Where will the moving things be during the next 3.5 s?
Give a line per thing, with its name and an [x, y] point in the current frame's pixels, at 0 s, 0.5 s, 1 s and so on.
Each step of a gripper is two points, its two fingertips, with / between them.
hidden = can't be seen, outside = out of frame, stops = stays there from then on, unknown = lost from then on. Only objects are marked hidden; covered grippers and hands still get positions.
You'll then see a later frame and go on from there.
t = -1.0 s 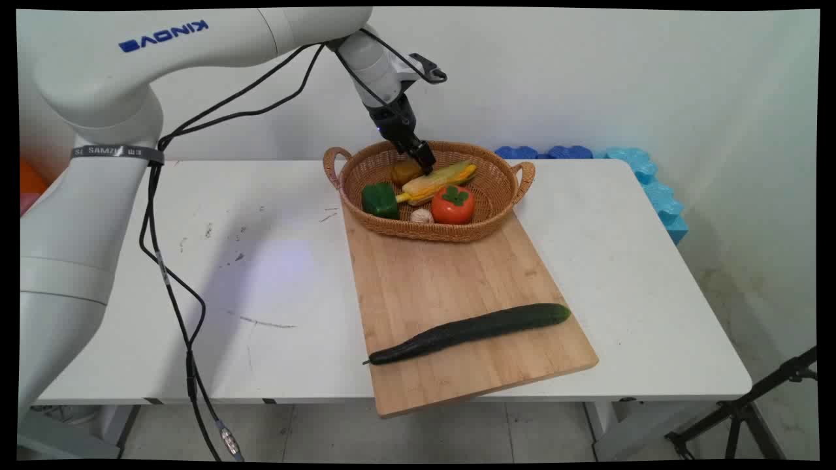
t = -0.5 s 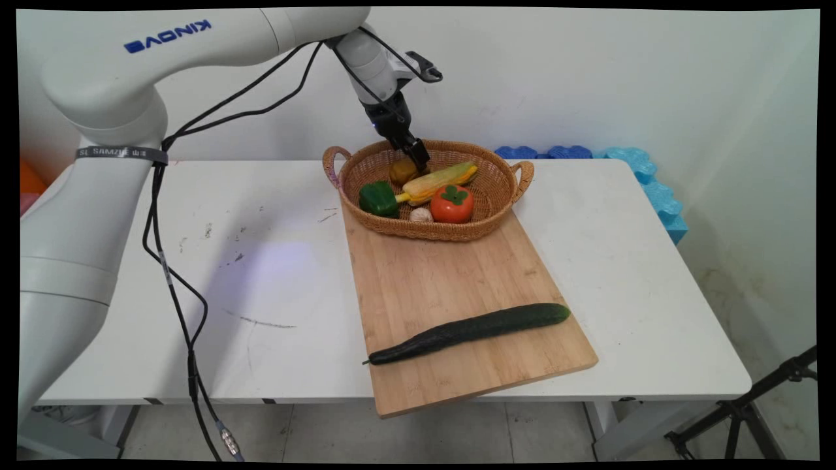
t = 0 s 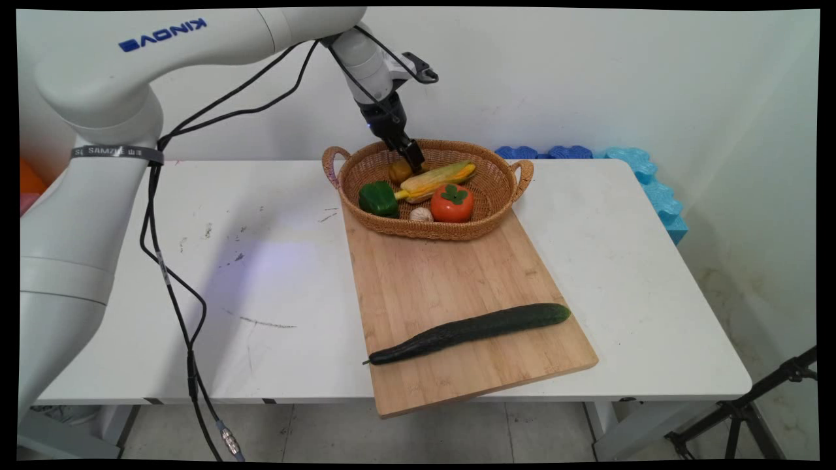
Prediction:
brown potato: [406, 170] [406, 170] [408, 170] [414, 157] [430, 134] [448, 139] [457, 180] [466, 223]
black robot gripper: [418, 175]/[410, 158] [414, 175]/[408, 160] [414, 174]/[409, 163] [418, 160]/[414, 151] [434, 138]/[430, 128] [451, 143]/[446, 132] [459, 185]/[454, 172] [467, 229]/[462, 215]

